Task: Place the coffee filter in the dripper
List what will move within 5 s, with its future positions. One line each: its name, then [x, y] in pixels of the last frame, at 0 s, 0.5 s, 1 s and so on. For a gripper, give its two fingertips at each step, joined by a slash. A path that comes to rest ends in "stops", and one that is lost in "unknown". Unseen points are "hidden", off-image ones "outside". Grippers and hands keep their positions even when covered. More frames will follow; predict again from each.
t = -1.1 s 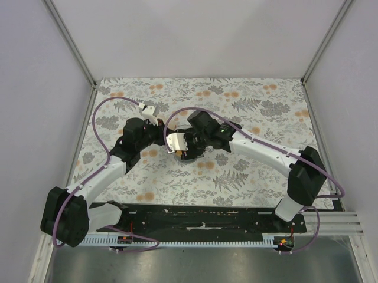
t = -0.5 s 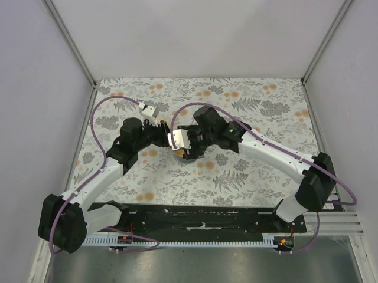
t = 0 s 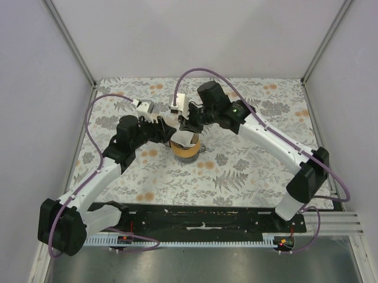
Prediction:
robot's left gripper: [164, 126]/[175, 129] [162, 126]/[172, 127] [161, 132]/[170, 133] [164, 133]/[173, 135] [163, 134]/[172, 138] [173, 140]/[176, 156] [178, 142]/[178, 155] [178, 148]/[177, 153] [178, 148]/[177, 152] [178, 146]/[177, 155] [176, 138]/[175, 156]
robot's right gripper: [180, 130]/[180, 127] [185, 139]/[185, 139] [187, 142]/[187, 142] [187, 143]/[187, 143] [187, 145]/[187, 145] [186, 144]/[186, 144] [185, 144]/[185, 144] [185, 145]/[185, 145] [188, 137]/[188, 137] [196, 126]/[196, 126] [203, 118]/[204, 117]

